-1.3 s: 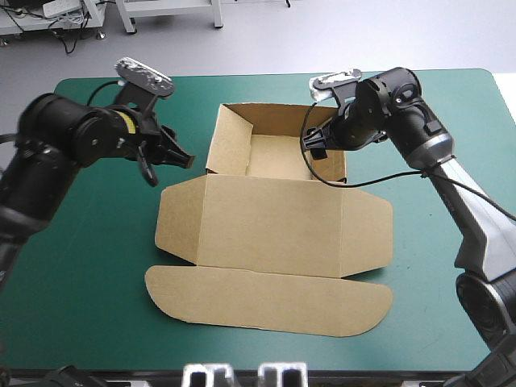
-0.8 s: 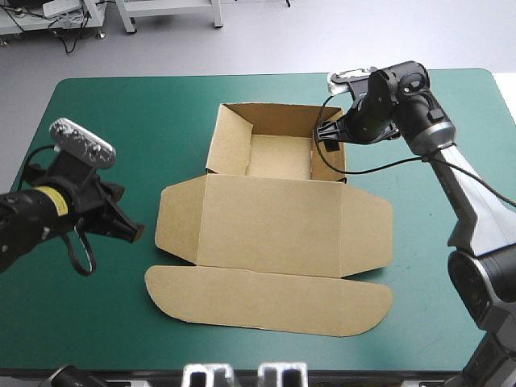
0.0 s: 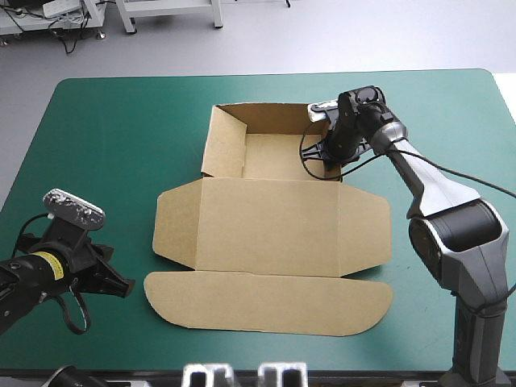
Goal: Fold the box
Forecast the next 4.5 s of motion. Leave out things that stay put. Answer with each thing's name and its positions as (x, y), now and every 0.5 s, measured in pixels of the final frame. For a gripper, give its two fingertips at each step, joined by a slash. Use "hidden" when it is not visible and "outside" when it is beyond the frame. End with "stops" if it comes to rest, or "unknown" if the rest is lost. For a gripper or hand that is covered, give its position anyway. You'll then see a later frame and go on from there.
open brown cardboard box: (270, 223) (318, 225) (388, 194) (440, 185) (440, 194) stops
left gripper: (133, 283)/(112, 250) (133, 283)/(112, 250) (133, 283)/(112, 250) (134, 283)/(113, 250) (136, 284)/(116, 252) (136, 285)/(116, 252) (138, 285)/(119, 252) (148, 291)/(134, 255) (160, 299)/(151, 257) (170, 305)/(166, 260)
right gripper: (326, 168)/(342, 163) (357, 153)/(365, 150) (400, 132)/(407, 129) outside outside outside (357, 84)/(364, 65) (362, 157)/(366, 126) (368, 249)/(368, 203) (373, 324)/(370, 265)

